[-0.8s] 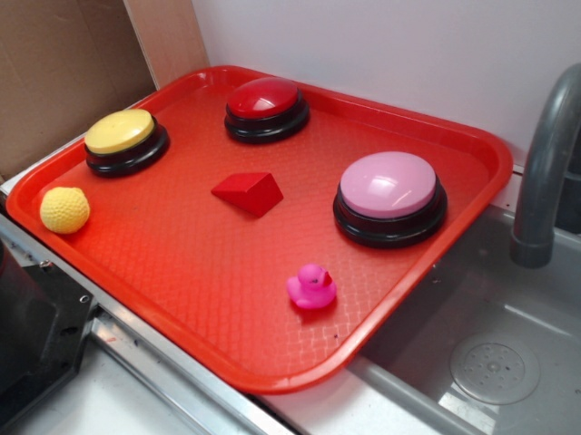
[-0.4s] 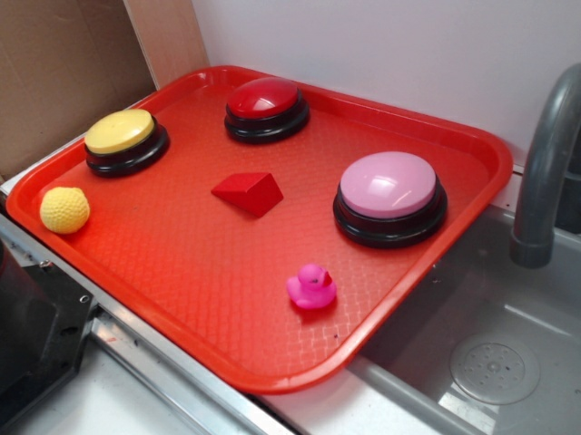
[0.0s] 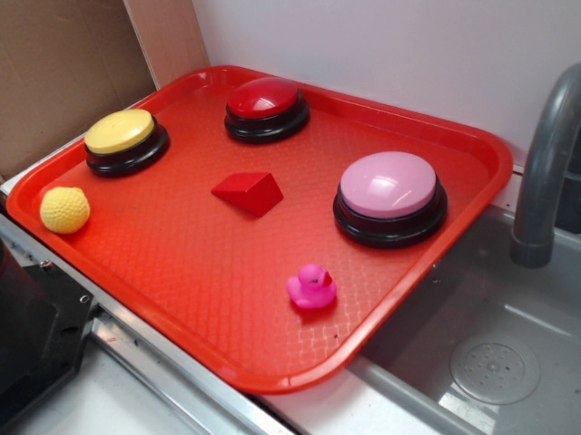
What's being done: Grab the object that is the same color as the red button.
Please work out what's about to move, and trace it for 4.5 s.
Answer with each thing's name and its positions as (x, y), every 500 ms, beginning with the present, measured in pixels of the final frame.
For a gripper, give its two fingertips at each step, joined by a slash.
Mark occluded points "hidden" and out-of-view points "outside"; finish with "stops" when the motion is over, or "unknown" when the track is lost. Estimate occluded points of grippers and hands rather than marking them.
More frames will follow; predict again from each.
red wedge block: (251, 192) (251, 192) (251, 192) (251, 192) (251, 192) (251, 192) (251, 192) (259, 183) (248, 188) (158, 167)
robot's right gripper: outside outside (280, 10)/(237, 53) (254, 79)/(183, 113) (229, 111)/(174, 143) (237, 147)/(196, 185) (253, 165)/(220, 203) (275, 166)/(246, 203) (276, 178)/(258, 208) (152, 164)/(148, 204)

